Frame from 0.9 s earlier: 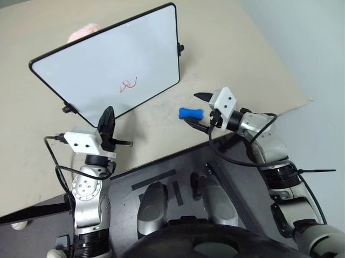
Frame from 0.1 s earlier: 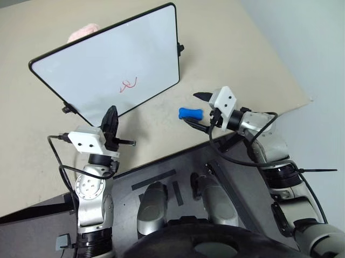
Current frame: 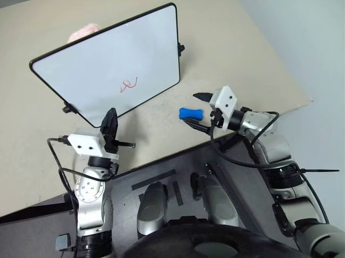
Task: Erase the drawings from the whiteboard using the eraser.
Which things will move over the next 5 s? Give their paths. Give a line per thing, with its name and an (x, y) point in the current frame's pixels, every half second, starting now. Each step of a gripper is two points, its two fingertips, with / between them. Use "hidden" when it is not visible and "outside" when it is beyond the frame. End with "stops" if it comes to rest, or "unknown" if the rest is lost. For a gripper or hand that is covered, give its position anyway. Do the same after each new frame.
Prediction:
blue bone-shaped eraser: (191, 114) (191, 114) (191, 114) (191, 112) (179, 88) (151, 79) (140, 76) (133, 72) (126, 89) (116, 77) (121, 83)
right gripper: (192, 95)/(183, 120) (195, 104)/(187, 126) (194, 106)/(189, 121) (191, 108)/(189, 116) (178, 83)/(177, 92) (150, 73)/(152, 82) (139, 68)/(143, 77) (133, 63)/(136, 73) (126, 81)/(130, 91) (116, 68)/(121, 79) (120, 74)/(125, 84)

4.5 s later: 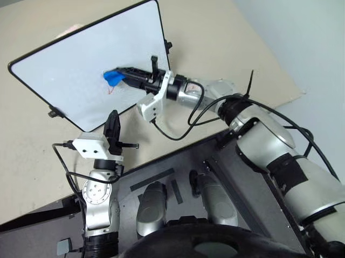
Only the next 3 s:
blue bone-shaped eraser: (116, 77) (121, 83) (125, 88) (127, 87) (150, 94) (172, 102) (191, 109)
right gripper: (116, 68)/(121, 79) (120, 74)/(125, 84) (125, 80)/(129, 90) (127, 78)/(131, 89) (151, 82)/(152, 97) (174, 85)/(173, 106) (199, 84)/(194, 110)

